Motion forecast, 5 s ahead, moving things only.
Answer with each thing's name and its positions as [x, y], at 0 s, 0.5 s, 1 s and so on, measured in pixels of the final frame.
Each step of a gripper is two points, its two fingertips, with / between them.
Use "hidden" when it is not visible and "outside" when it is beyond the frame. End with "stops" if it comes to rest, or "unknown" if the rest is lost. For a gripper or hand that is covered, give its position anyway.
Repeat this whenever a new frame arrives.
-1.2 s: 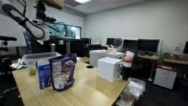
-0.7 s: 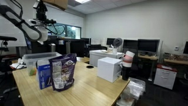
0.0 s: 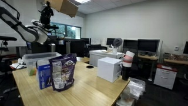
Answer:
brown cardboard box: [62, 5] [65, 8] [68, 11] [69, 14] [71, 17] [72, 23] [75, 31] [78, 39] [80, 42] [82, 40] [83, 39]
gripper: [49, 1]/[49, 2] [52, 3]/[53, 4] [54, 6]/[55, 6] [56, 9]/[57, 10] [58, 13]/[59, 13] [58, 18]/[60, 18] [62, 26]/[63, 26] [66, 34]/[67, 34] [69, 36]/[70, 36] [68, 34]/[70, 34] [69, 33]/[70, 33]

